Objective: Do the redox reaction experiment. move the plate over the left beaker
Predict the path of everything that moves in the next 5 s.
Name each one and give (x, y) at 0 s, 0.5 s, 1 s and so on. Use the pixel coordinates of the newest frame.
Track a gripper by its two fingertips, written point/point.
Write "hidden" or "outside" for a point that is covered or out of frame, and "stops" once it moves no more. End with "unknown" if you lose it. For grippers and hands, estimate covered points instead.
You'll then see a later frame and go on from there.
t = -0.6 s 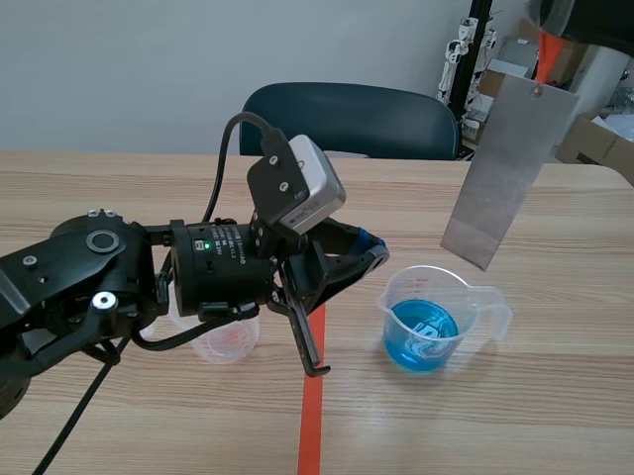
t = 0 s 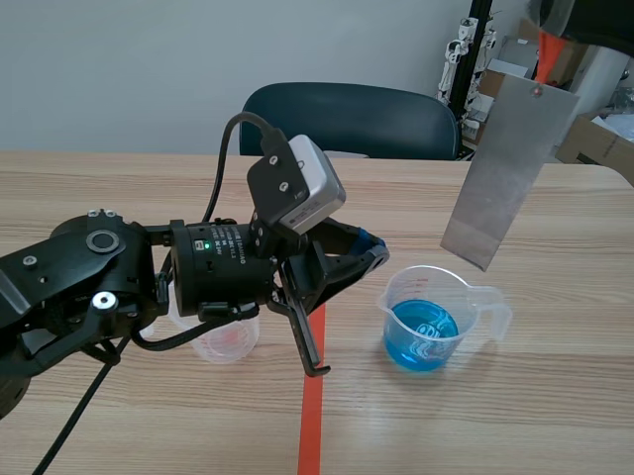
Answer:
metal plate with red loop: (503, 170) (499, 173) (494, 175) (470, 173) (432, 161) (389, 150) (340, 152) (291, 150) (251, 142) (213, 142) (183, 149)
left gripper: (382, 243)/(386, 253) (337, 261)/(350, 299) (292, 279)/(315, 345) (176, 288)/(205, 378) (47, 302)/(66, 407) (0, 319)/(1, 427) outside outside outside outside outside
right gripper: (541, 22)/(533, 14) (535, 25)/(527, 17) (529, 29)/(521, 20) (502, 26)/(494, 17) (456, 15)/(448, 8) (394, 7)/(386, 1) (321, 10)/(313, 3) (257, 13)/(249, 5) (214, 9)/(209, 1) (160, 4)/(156, 2) (112, 16)/(108, 9)

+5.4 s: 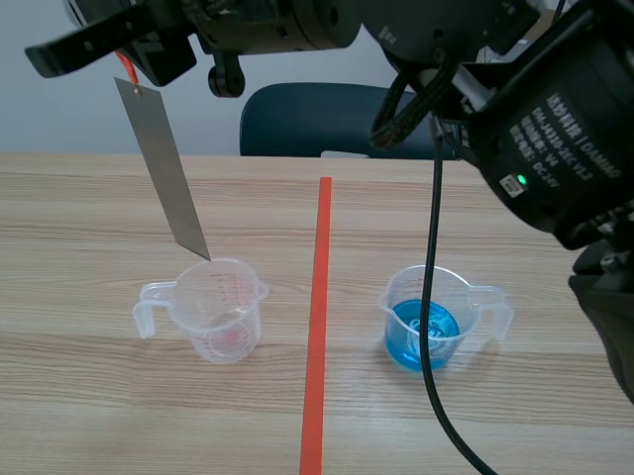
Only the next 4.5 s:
metal plate with red loop: (164, 166) (168, 176) (170, 176) (168, 178) (171, 178) stops
right gripper: (96, 31)/(92, 23) (100, 39)/(96, 31) (100, 39)/(96, 31) (101, 40)/(97, 32) (104, 41)/(100, 33) stops

